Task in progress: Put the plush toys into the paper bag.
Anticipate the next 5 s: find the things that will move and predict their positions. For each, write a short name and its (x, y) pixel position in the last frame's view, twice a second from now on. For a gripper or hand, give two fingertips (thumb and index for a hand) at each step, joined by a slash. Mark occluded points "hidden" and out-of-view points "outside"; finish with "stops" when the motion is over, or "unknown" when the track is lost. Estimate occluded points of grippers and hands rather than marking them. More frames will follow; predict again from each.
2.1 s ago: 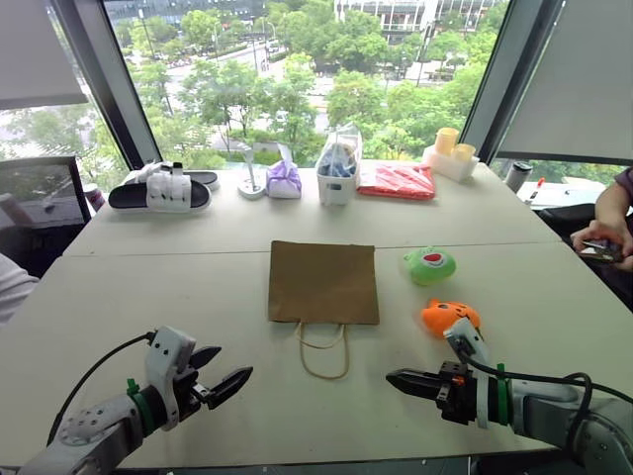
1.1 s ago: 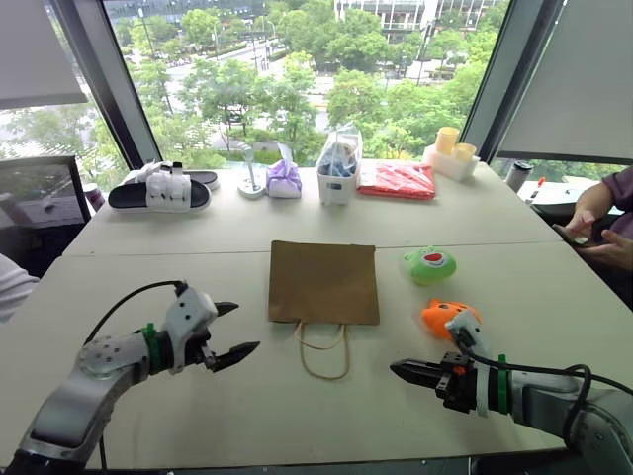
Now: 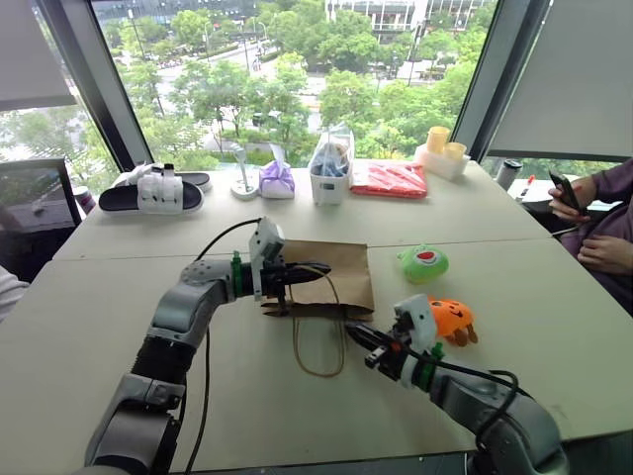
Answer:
brown paper bag: (318, 281) (324, 283) (329, 285) (331, 285) (333, 282) (335, 280) stops
orange plush toy: (444, 320) (444, 320) (444, 320) (444, 320) (444, 320) (444, 320) (439, 314) (414, 302) (339, 295) (333, 287) (332, 288)
smartphone: (567, 194) (608, 125) (613, 107) (616, 104) (620, 107) (623, 110) (623, 110) (626, 110) stops
left gripper: (330, 267)/(330, 270) (354, 252)/(354, 255) (368, 241)/(368, 244) (377, 229)/(377, 232) (375, 222)/(375, 225) (372, 215)/(372, 218) (372, 225)/(372, 228) (371, 223)/(371, 226) (382, 217)/(383, 220) (366, 206)/(366, 209) (365, 208)/(365, 211)
right gripper: (344, 327)/(346, 324) (328, 308)/(331, 304) (317, 305)/(328, 294) (326, 302)/(351, 286) (351, 295)/(383, 282) (377, 288)/(415, 277) (425, 319)/(450, 306) (409, 309)/(425, 300) (336, 300)/(352, 287) (352, 304)/(376, 283) (403, 258)/(431, 243)
hand on the left: (568, 185)/(550, 192) (602, 129)/(613, 152) (606, 106)/(623, 130) (610, 102)/(625, 127) (613, 106)/(627, 131) (617, 110)/(629, 136) (618, 109)/(628, 136) (621, 109)/(631, 136) (621, 107)/(631, 134) stops
hand on the right: (591, 237)/(582, 243) (612, 268)/(598, 272) (613, 268)/(600, 271) outside outside outside outside outside outside outside outside

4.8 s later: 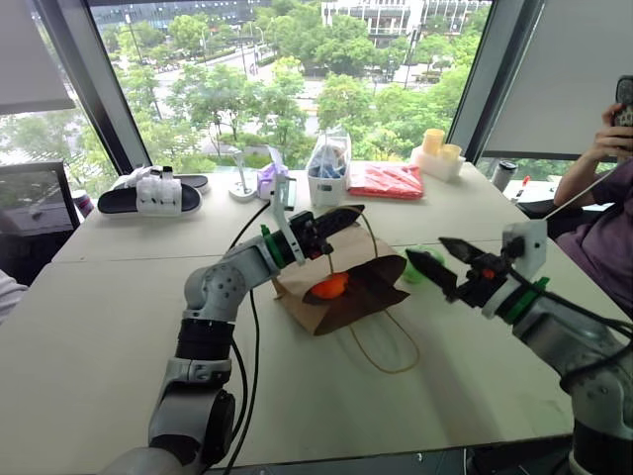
brown paper bag: (340, 279) (340, 282) (342, 279) (341, 280) (338, 280) (339, 278) (342, 277) (345, 275) (357, 267) stops
orange plush toy: (332, 286) (332, 289) (333, 286) (333, 286) (329, 286) (328, 285) (332, 284) (335, 283) (347, 285) hidden hidden
green plush toy: (421, 263) (427, 266) (455, 280) (416, 298) (366, 292) (358, 286) (365, 285) (372, 283) (382, 268) (378, 259) (370, 252)
left gripper: (364, 205)/(364, 208) (365, 210)/(366, 213) (363, 202)/(363, 205) (369, 199)/(369, 202) (371, 191)/(371, 194) (366, 182)/(367, 185) (363, 176)/(364, 179) (359, 169)/(360, 172) (357, 159)/(358, 162) (346, 168)/(347, 171) (333, 183)/(334, 186)
right gripper: (405, 249)/(438, 238) (408, 269)/(430, 251) (443, 275)/(462, 267) (407, 291)/(424, 286) (352, 284)/(368, 278) (340, 289)/(360, 274) (363, 317)/(374, 308) (386, 345)/(388, 342) (415, 284)/(417, 281) (406, 273)/(408, 270) (387, 277)/(389, 274)
hand on the left: (621, 106)/(631, 132) (626, 101)/(631, 129) outside (630, 197)/(631, 216) stops

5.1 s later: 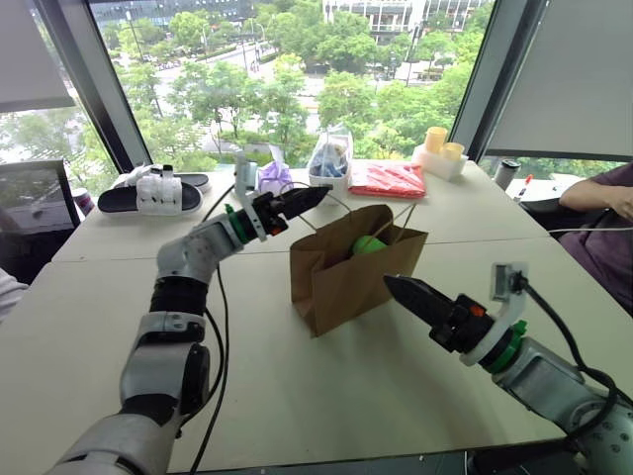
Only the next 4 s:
brown paper bag: (352, 268) (329, 256) (329, 256) (345, 255) (365, 254) (378, 252) (375, 272) stops
green plush toy: (369, 250) (334, 237) (332, 236) hidden hidden hidden hidden hidden (396, 260)
left gripper: (330, 186)/(331, 189) (275, 228)/(292, 241) (276, 243)/(294, 263) (301, 253)/(316, 269) (319, 254)/(328, 263) (327, 244)/(330, 246) (329, 256)/(335, 266) (303, 251)/(317, 282) (263, 306)/(290, 326)
right gripper: (383, 278)/(385, 275) (340, 284)/(342, 281) (342, 269)/(344, 266) (351, 275)/(353, 272) (367, 283)/(369, 280) (391, 309)/(393, 306) (408, 337)/(410, 334) (394, 336)/(396, 333) (405, 355)/(408, 352)

